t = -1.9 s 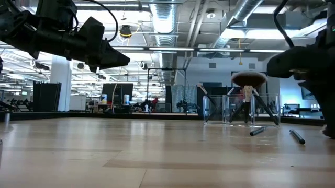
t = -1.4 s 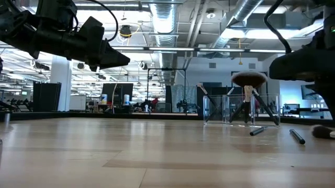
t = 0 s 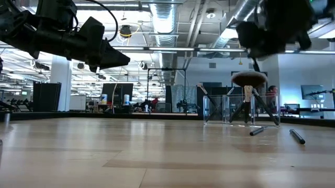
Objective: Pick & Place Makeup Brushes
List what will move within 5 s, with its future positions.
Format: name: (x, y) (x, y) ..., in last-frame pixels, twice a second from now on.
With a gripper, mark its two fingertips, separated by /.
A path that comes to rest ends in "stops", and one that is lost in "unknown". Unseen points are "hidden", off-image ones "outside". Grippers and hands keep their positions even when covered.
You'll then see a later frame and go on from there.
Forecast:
fluffy blush brush: (253, 56) (261, 76) (270, 96) (266, 98) stops
thin black makeup brush: (297, 137) (297, 137) (297, 137) (297, 137) (297, 137) (315, 134) (320, 135) stops
robot's right gripper: (249, 55)/(251, 55) (256, 83)/(260, 84) (248, 77)/(254, 77) (247, 74)/(255, 77) (286, 119)/(299, 120) (282, 137)/(294, 138) (288, 131)/(294, 129) (289, 35)/(292, 37) outside outside (333, 143)/(330, 142)

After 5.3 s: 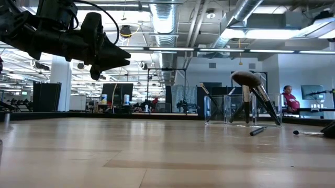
thin black makeup brush: (322, 134) (293, 120) (260, 93) (227, 67) (200, 45) (197, 40) (194, 48) (199, 57) (207, 67) (211, 72) (212, 69)
robot's left gripper: (130, 63)/(131, 57) (131, 56)/(130, 49) (133, 48)/(132, 41) (162, 60)/(163, 54) (170, 49)/(171, 42) (171, 46)/(172, 39) (171, 43)/(172, 40) (171, 41)/(172, 40) (194, 44)/(194, 44) (201, 62)/(202, 62) (198, 52)/(198, 52)
robot's right gripper: (323, 143)/(321, 142) (286, 121)/(286, 121) (211, 86)/(211, 86) (180, 50)/(180, 49) (178, 45)/(178, 45) (176, 41)/(176, 41) (173, 40)/(173, 40) (180, 37)/(182, 35) outside (240, 12)/(243, 12) (236, 20)/(238, 20)

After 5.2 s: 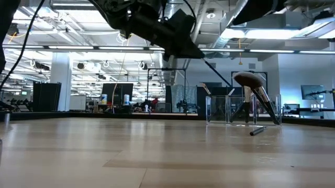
thin black makeup brush: (213, 68) (222, 90) (231, 102) (235, 103) stops
thin black makeup brush: (258, 131) (258, 131) (258, 131) (258, 131) (257, 131) (256, 131) (255, 131) (252, 131) (251, 130) (237, 122) (203, 114)
large fan brush: (248, 95) (248, 95) (248, 95) (248, 95) (245, 96) (240, 96) (235, 97) stops
robot's left gripper: (201, 56)/(201, 56) (211, 76)/(212, 76) (213, 68)/(217, 67) (177, 48)/(178, 46) (133, 27)/(132, 22) (127, 36)/(127, 32) (126, 38)/(126, 34) (126, 38)/(126, 34) (126, 39)/(126, 35) (126, 38)/(125, 34) (129, 68)/(124, 61)
robot's right gripper: (234, 23)/(237, 22) (233, 26)/(235, 25) (228, 38)/(231, 37) (231, 55)/(233, 55) (264, 117)/(259, 110) (268, 132)/(259, 128) (258, 127)/(257, 126) (256, 118)/(246, 115) (264, 133)/(252, 131) (254, 131)/(253, 131) (212, 120)/(212, 120)

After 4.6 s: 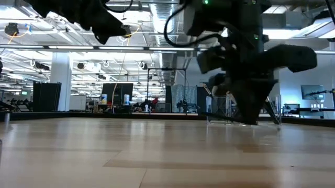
thin black makeup brush: (233, 120) (196, 112) (187, 110) (179, 107) (170, 105) (169, 105) (169, 104) (154, 71) (141, 39) (140, 18) (149, 10)
robot's left gripper: (126, 35)/(123, 29) (134, 78)/(130, 72) (155, 86)/(154, 77) (158, 94)/(158, 87) (157, 95)/(157, 89) (156, 95)/(156, 92) (156, 96)/(156, 95) (157, 89)/(157, 88) (145, 45)/(145, 45) (144, 15)/(144, 14) (144, 10)/(143, 9)
robot's right gripper: (248, 125)/(247, 125) (205, 118)/(205, 118) (188, 113)/(188, 113) (180, 111)/(180, 111) (176, 109)/(176, 109) (173, 107)/(173, 107) (171, 106)/(171, 106) (172, 77)/(172, 76) (199, 10)/(200, 10) (187, 14)/(187, 17) (170, 6)/(171, 9)

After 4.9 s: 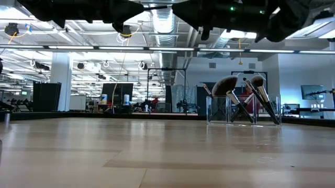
thin black makeup brush: (149, 9) (148, 12) (147, 16) (147, 21) (170, 37) (208, 61) (211, 80) (214, 99) (215, 102) stops
robot's left gripper: (143, 10)/(143, 9) (144, 10)/(143, 9) (144, 13)/(143, 12) (144, 25)/(143, 22) (143, 30)/(143, 24) (143, 29)/(143, 24) (143, 29)/(143, 24) (143, 29)/(143, 24) (133, 25)/(133, 22) (97, 15)/(97, 15) (83, 23)/(83, 23)
robot's right gripper: (172, 8)/(173, 11) (170, 3)/(170, 5) (170, 4)/(170, 5) (168, 12)/(168, 12) (174, 18)/(174, 18) (228, 52)/(228, 53) (226, 66)/(226, 66) (223, 72)/(226, 72) (214, 43)/(216, 44) (228, 36)/(227, 38) (248, 43)/(247, 44)

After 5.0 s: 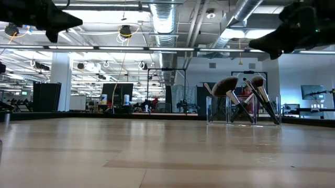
robot's left gripper: (83, 23)/(83, 23) (89, 31)/(89, 31) (90, 43)/(90, 43) (93, 58)/(93, 58) (93, 65)/(93, 65) stops
robot's right gripper: (248, 43)/(247, 44) (259, 47)/(257, 48) stops

